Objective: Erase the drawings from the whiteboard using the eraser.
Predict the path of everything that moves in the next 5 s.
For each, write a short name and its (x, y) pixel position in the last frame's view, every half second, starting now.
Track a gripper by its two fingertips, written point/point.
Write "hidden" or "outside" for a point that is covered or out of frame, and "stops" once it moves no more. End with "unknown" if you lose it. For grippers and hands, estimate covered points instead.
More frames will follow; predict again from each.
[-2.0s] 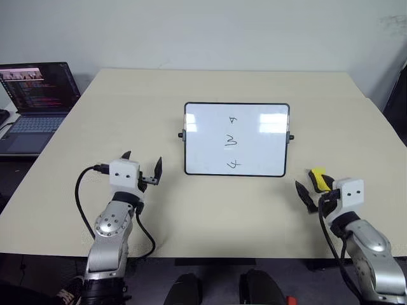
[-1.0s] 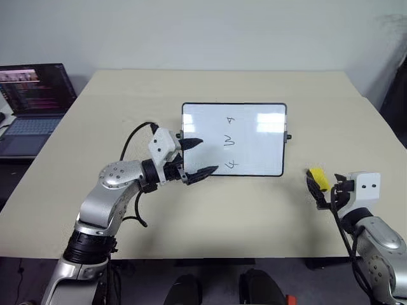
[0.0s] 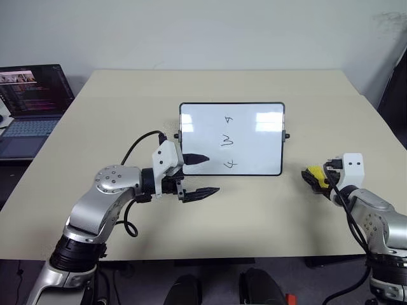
yellow and black eraser: (317, 178) (317, 177) (294, 167) (270, 157) (242, 135) (226, 123) (218, 118) (227, 122) (236, 124) (234, 123) (242, 137)
left gripper: (210, 159)/(220, 188) (209, 161)/(219, 191) (194, 150)/(209, 174) (180, 139)/(200, 158) (168, 128)/(192, 143) (170, 126)/(194, 141) (172, 125)/(196, 140) (172, 125)/(196, 140) (173, 125)/(197, 140) (174, 127)/(197, 143) (172, 132)/(195, 147)
right gripper: (301, 171)/(324, 166) (306, 171)/(321, 167) (282, 163)/(296, 157) (258, 155)/(272, 147) (231, 135)/(243, 125) (216, 124)/(228, 113) (210, 119)/(221, 109) (218, 123)/(229, 113) (226, 126)/(238, 116) (223, 124)/(237, 115) (229, 137)/(244, 128)

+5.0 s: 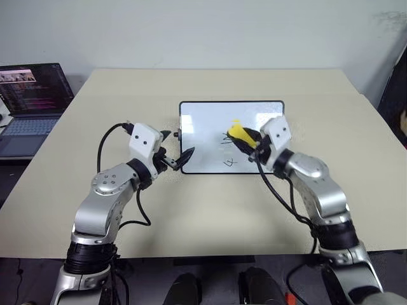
yellow and black eraser: (242, 137) (243, 147) (230, 126) (230, 128) (230, 129) (223, 140) (231, 130) (222, 134) (224, 143) (226, 138) (259, 175)
left gripper: (172, 132)/(195, 147) (172, 142)/(193, 158) (174, 142)/(195, 159) (175, 145)/(196, 163) (176, 147)/(197, 166) (177, 147)/(197, 166) (176, 148)/(197, 166) (178, 148)/(198, 166) (178, 148)/(198, 166) (179, 149)/(199, 167) (176, 159)/(194, 179)
right gripper: (229, 137)/(244, 128) (231, 149)/(241, 136) (220, 128)/(228, 116) (220, 130)/(228, 117) (221, 132)/(228, 119) (215, 143)/(221, 130) (221, 133)/(229, 121) (214, 137)/(221, 124) (216, 147)/(222, 134) (215, 140)/(225, 128) (246, 177)/(256, 165)

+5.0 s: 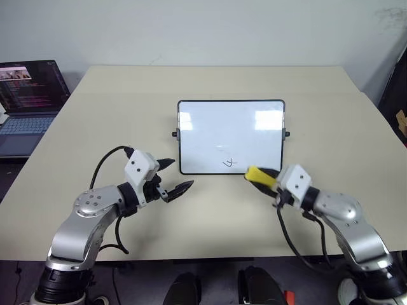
yellow and black eraser: (261, 178) (248, 164) (233, 149) (233, 164) (231, 160) (228, 145) (233, 147) (243, 150) (293, 166) (313, 173) (313, 175)
left gripper: (176, 160)/(194, 180) (176, 164)/(194, 185) (179, 162)/(196, 185) (180, 161)/(198, 184) (180, 163)/(197, 185) (179, 165)/(196, 187) (184, 163)/(200, 186) (189, 160)/(204, 184) (237, 161)/(244, 192) (260, 160)/(263, 193) (232, 154)/(242, 181)
right gripper: (249, 180)/(258, 168) (237, 166)/(245, 153) (225, 152)/(230, 140) (225, 168)/(227, 156) (223, 164)/(227, 150) (219, 149)/(224, 135) (223, 149)/(230, 137) (233, 152)/(242, 139) (281, 165)/(295, 158) (303, 169)/(318, 163) (293, 166)/(314, 161)

